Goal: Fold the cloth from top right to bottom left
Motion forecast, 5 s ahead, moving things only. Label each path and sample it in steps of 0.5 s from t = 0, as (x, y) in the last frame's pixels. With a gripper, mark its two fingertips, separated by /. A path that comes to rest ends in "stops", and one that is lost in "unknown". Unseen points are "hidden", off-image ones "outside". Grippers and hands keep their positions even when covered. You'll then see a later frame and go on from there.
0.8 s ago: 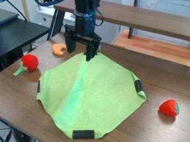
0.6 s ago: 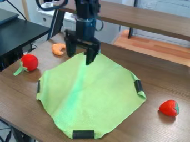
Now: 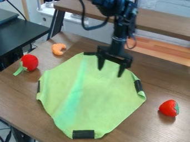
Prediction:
green cloth: (90, 94) (90, 94) (90, 94) (89, 94) (92, 93) (98, 92) (102, 92) (102, 91) (95, 92) (89, 92) (84, 89)
robot gripper: (100, 70)/(119, 77) (118, 73)/(138, 78) (124, 80)/(138, 84) (130, 87)/(139, 90) (136, 89)/(142, 91) (144, 83)/(149, 84) (146, 75)/(151, 75) (139, 68)/(144, 68) (118, 69)/(123, 68) (93, 68)/(98, 67) (71, 68)/(76, 67)

